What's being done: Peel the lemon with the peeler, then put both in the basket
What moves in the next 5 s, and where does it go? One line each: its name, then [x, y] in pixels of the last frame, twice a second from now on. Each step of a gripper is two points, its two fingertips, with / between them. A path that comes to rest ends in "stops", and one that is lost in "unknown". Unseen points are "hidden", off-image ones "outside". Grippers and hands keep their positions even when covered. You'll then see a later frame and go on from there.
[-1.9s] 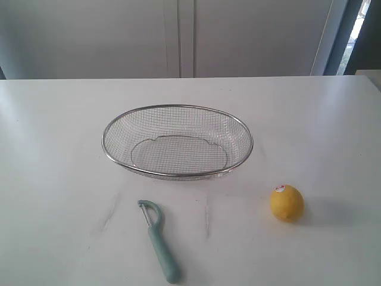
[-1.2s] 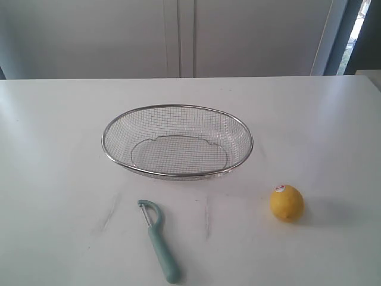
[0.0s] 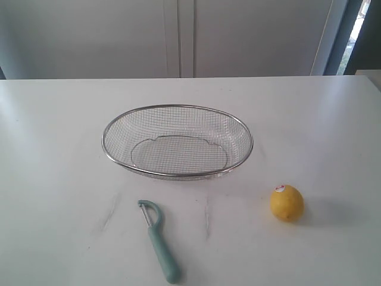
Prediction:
robot's right gripper: outside outside outside outside outside outside outside outside outside [322, 157]/[322, 157] [253, 165]/[253, 165]

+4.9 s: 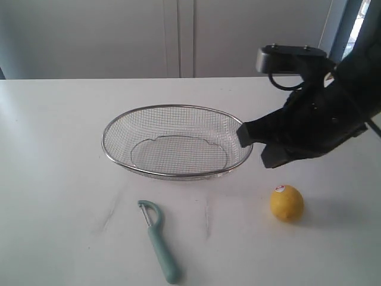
teal peeler: [160, 242] [160, 242] [160, 242] [160, 242] [160, 242] [160, 242] [160, 242] [162, 241] [161, 240] [158, 231] [155, 222]
robot's right gripper: [267, 164]/[267, 164] [202, 184]/[202, 184] [167, 229]/[167, 229] [155, 238]/[155, 238] [162, 242]/[162, 242] [144, 244]/[168, 229] [151, 260]/[175, 244] [154, 264]/[175, 249] [157, 261]/[172, 252] [156, 256]/[170, 246] [153, 249]/[167, 239]

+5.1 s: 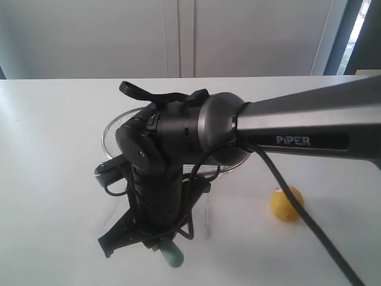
teal peeler: [155, 221] [154, 214] [185, 195] [216, 175] [248, 155] [275, 144] [293, 140] [308, 139] [315, 138] [310, 136] [306, 133]
robot's right gripper: [152, 247]/[167, 237] [152, 238]/[168, 227] [175, 243]/[191, 231] [179, 228]/[195, 217] [236, 178]/[253, 172] [276, 162]/[293, 157] [278, 160]/[294, 155] [299, 158]/[315, 152] [309, 156]/[323, 151] [307, 156]/[321, 151] [299, 151]/[314, 147]

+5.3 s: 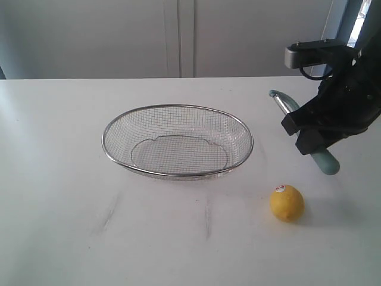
teal peeler: [305, 132] [303, 130] [303, 129] [301, 128] [299, 127] [288, 121] [294, 116] [305, 113] [321, 114] [338, 118] [351, 121]
robot's left gripper: outside outside outside outside outside [14, 169]/[17, 169] [101, 160]/[103, 160] [167, 170]/[169, 171] [218, 186]/[221, 187] [252, 183]/[254, 184] [284, 190]/[286, 191]
robot's right gripper: [299, 151]/[314, 147] [298, 148]/[312, 144] [298, 147]/[312, 144] [297, 145]/[311, 141] [295, 146]/[308, 141] [286, 141]/[298, 135] [293, 136]/[304, 132] [301, 132]/[312, 129] [316, 131]/[328, 129] [332, 139]/[345, 136] [346, 138]/[360, 136]

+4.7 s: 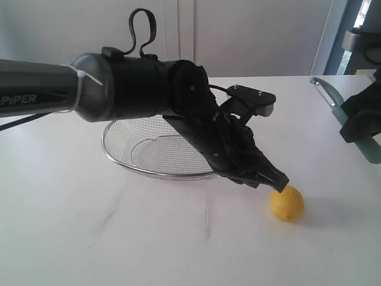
teal peeler: [348, 120] [352, 121] [353, 122] [353, 122] [353, 122] [353, 120] [348, 117] [342, 115] [331, 111] [298, 114] [258, 135]
yellow lemon: [287, 204] [287, 204] [287, 204] [287, 204] [288, 204] [291, 212] [284, 213] [257, 178] [225, 140] [203, 109] [190, 87]
robot's left gripper: [260, 183]/[262, 184] [291, 197]/[294, 198] [277, 191]/[309, 205] [271, 189]/[315, 206] [271, 201]/[315, 215] [278, 209]/[318, 219] [270, 210]/[311, 229] [255, 176]/[292, 197] [205, 139]/[237, 149] [197, 110]/[224, 107] [186, 96]/[205, 85]
robot's right gripper: [343, 139]/[356, 136] [349, 139]/[362, 137] [349, 140]/[363, 137] [349, 140]/[363, 137] [349, 140]/[363, 137] [349, 139]/[363, 137] [347, 136]/[361, 135] [332, 131]/[345, 131] [324, 126]/[337, 128] [290, 133]/[303, 134] [252, 151]/[264, 151]

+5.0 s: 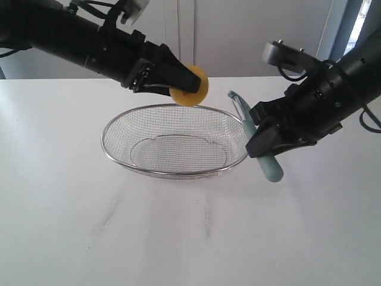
teal peeler: [256, 136] [237, 143] [218, 155] [198, 168] [187, 166] [185, 153] [187, 136] [193, 117] [206, 123] [204, 137] [190, 144]
yellow lemon: [189, 86] [167, 85] [161, 93] [161, 104] [160, 113] [160, 113] [161, 113] [161, 112] [162, 109] [162, 96] [161, 95]
robot's left gripper: [184, 96]/[203, 85] [157, 91]/[172, 79] [156, 102]/[170, 94] [159, 115]/[171, 108] [158, 121]/[170, 115] [158, 121]/[170, 115] [159, 121]/[170, 116] [160, 122]/[170, 116] [161, 117]/[171, 113] [160, 101]/[172, 101] [160, 100]/[172, 100]
robot's right gripper: [250, 152]/[262, 153] [224, 162]/[236, 162] [221, 172]/[234, 174] [189, 188]/[202, 189] [176, 182]/[188, 184] [174, 169]/[186, 172] [176, 154]/[188, 158] [179, 131]/[192, 135] [195, 137]/[208, 140] [193, 151]/[207, 155] [175, 161]/[187, 165]

